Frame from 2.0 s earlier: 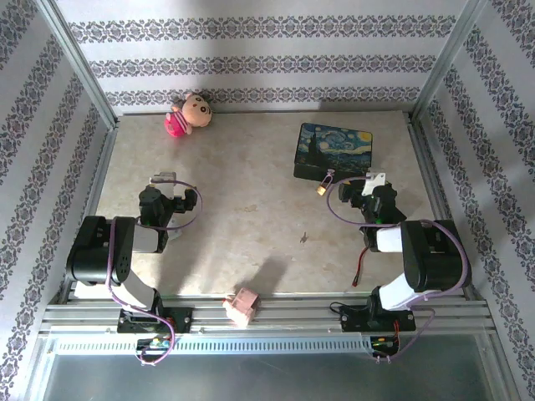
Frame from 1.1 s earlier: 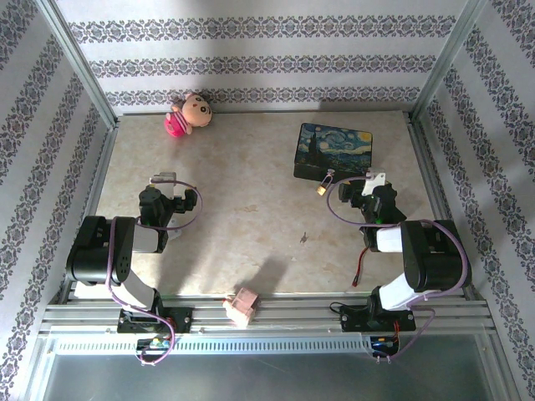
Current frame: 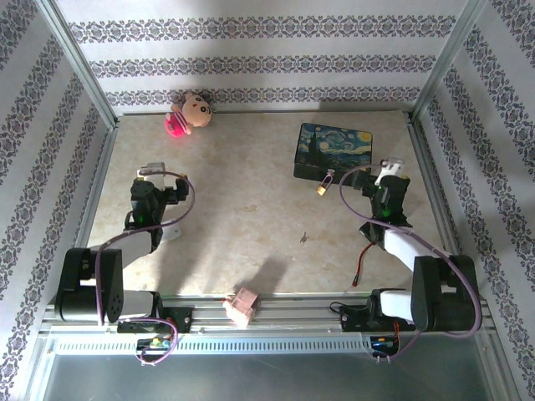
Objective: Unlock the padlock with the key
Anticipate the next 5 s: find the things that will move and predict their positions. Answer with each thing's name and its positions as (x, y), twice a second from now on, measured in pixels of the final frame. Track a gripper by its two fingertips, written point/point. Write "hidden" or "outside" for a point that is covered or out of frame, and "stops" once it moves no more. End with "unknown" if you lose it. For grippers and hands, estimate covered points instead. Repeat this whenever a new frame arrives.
Starry Night tin box: (333, 155) (333, 155) (333, 155) (331, 155) (315, 155) (272, 166) (256, 167) stops
brass padlock: (324, 186) (324, 186) (324, 186) (323, 186) (317, 187) (286, 195) (274, 195) stops
robot's left gripper: (151, 176)/(180, 176) (168, 160)/(193, 151) (247, 150)/(267, 145) (280, 151)/(297, 148) (278, 161)/(288, 160) (239, 182)/(250, 180) (226, 187)/(237, 184) (221, 188)/(238, 183) (215, 173)/(235, 168) (216, 173)/(235, 168) (220, 167)/(235, 161)
robot's right gripper: (364, 168)/(393, 175) (369, 156)/(396, 167) (368, 151)/(385, 162) (359, 148)/(371, 156) (340, 150)/(351, 156) (295, 153)/(306, 156) (276, 150)/(288, 152) (274, 154)/(290, 156) (297, 172)/(314, 173) (302, 222)/(317, 221) (295, 240)/(307, 240)

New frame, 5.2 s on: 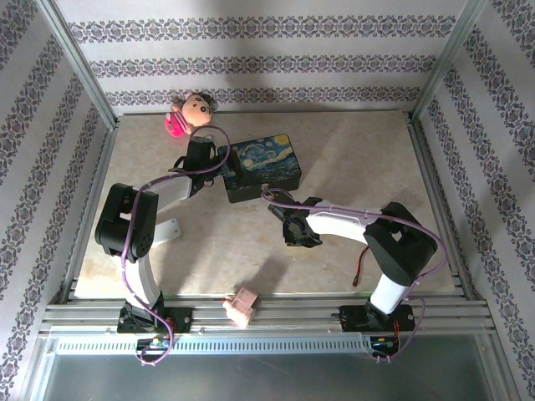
small metal key: hidden hidden hidden (293, 199) (285, 197) (278, 195) (277, 194) (277, 197) (278, 195) (275, 190) (275, 184)
robot's left gripper: (220, 166)/(235, 159) (209, 159)/(226, 151) (202, 161)/(219, 154) (209, 166)/(225, 164) (230, 167)/(241, 171) (251, 165)/(257, 169) (272, 169)/(280, 172) (281, 188)/(288, 190) (284, 189)/(284, 189) (273, 176)/(274, 176) (279, 175)/(279, 175)
robot's right gripper: (296, 240)/(305, 240) (304, 240)/(304, 240) (304, 233)/(304, 233) (295, 201)/(295, 201) (289, 203)/(289, 203) (279, 201)/(279, 201) (279, 200)/(279, 200) (280, 202)/(280, 202) (280, 203)/(280, 203) (282, 197)/(290, 190) (274, 191)/(279, 184)

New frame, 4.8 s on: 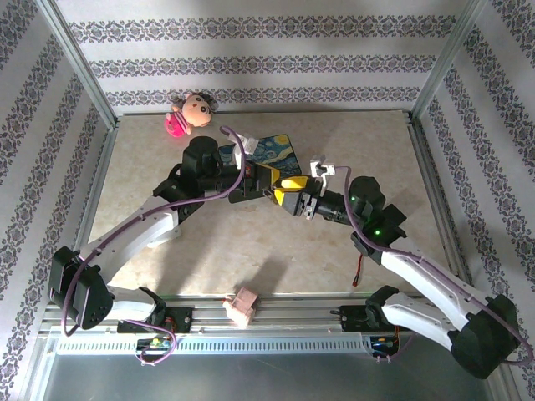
small metal key: (275, 185) (275, 184) (275, 184) (274, 184) (270, 173) hidden hidden hidden hidden (259, 172) (262, 173)
robot's left gripper: (278, 174)/(278, 174) (280, 175)/(280, 175) (280, 174)/(280, 174) (275, 169)/(279, 173) (253, 156)/(265, 155) (263, 163)/(272, 162) (270, 167)/(277, 166) (275, 167)/(275, 167) (265, 162)/(265, 162) stops
robot's right gripper: (276, 191)/(282, 184) (274, 188)/(279, 183) (272, 188)/(275, 184) (272, 188)/(272, 188) (274, 184)/(274, 184) (277, 174)/(277, 174) (275, 174)/(275, 174) (274, 174)/(274, 174) (270, 181)/(292, 166) (275, 176)/(284, 169) (270, 172)/(274, 167)

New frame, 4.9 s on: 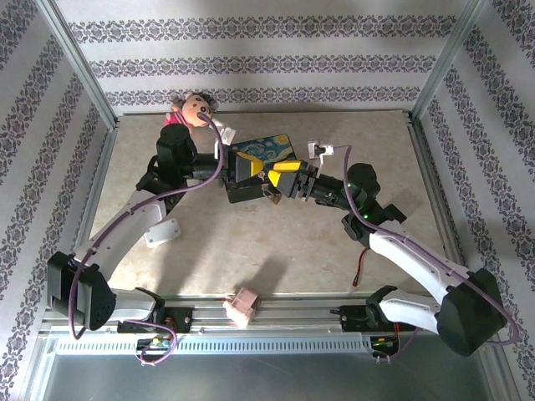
robot's right gripper: (270, 173)/(275, 167) (263, 178)/(267, 173) (262, 178)/(264, 173) (260, 174)/(262, 171) (260, 173)/(260, 172) (267, 170)/(267, 170) (263, 172)/(266, 167) (257, 167)/(259, 163) (257, 168)/(258, 165) (259, 166)/(259, 165) (262, 169)/(262, 168)

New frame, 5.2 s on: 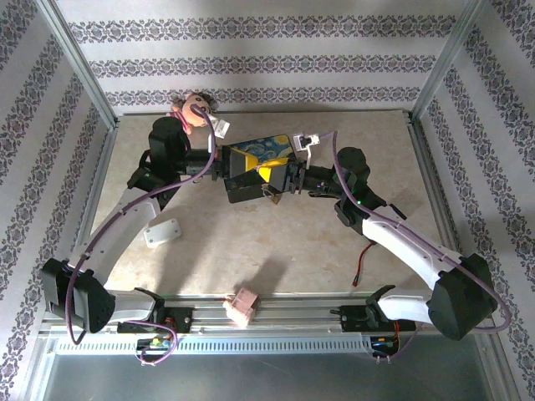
small metal key: (257, 168) (252, 171) (250, 175) (249, 175) (249, 175) (249, 174) (250, 173) (251, 172) (256, 172) (274, 173) (293, 174)
robot's left gripper: (257, 162)/(257, 162) (250, 164)/(250, 164) (249, 170)/(249, 170) (249, 170)/(249, 170) (249, 170)/(249, 170) (250, 169)/(250, 169) (251, 169)/(251, 169) (252, 167)/(252, 167) (252, 165)/(252, 165) (225, 149)/(245, 150) (213, 162)/(240, 156)
robot's right gripper: (260, 171)/(262, 167) (254, 179)/(256, 173) (252, 180)/(253, 174) (248, 177)/(249, 174) (247, 179)/(248, 177) (251, 176)/(251, 175) (252, 176)/(252, 176) (252, 176)/(252, 175) (252, 175)/(252, 175) (268, 170)/(268, 170) (296, 179)/(296, 179)

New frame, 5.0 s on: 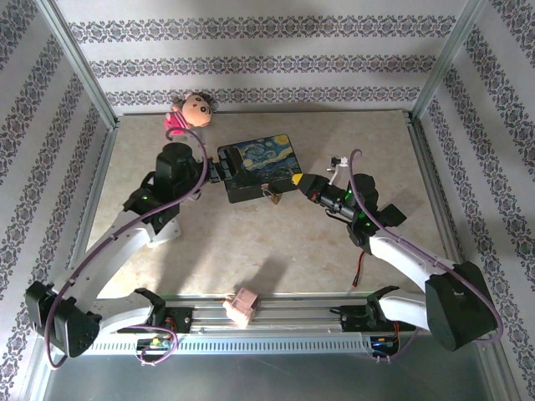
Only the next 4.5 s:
small metal key: (292, 174) (312, 185) (327, 192) (330, 196) stops
robot's left gripper: (211, 159)/(238, 153) (235, 188)/(263, 184) (247, 195)/(276, 192) (249, 196)/(276, 193) (249, 197)/(275, 194) (241, 206)/(263, 204) (251, 202)/(269, 201) (252, 200)/(266, 200) (254, 201)/(265, 201) (257, 205)/(266, 205)
robot's right gripper: (294, 177)/(294, 177) (314, 187)/(314, 187) (329, 196)/(329, 196) (333, 199)/(333, 199) stops

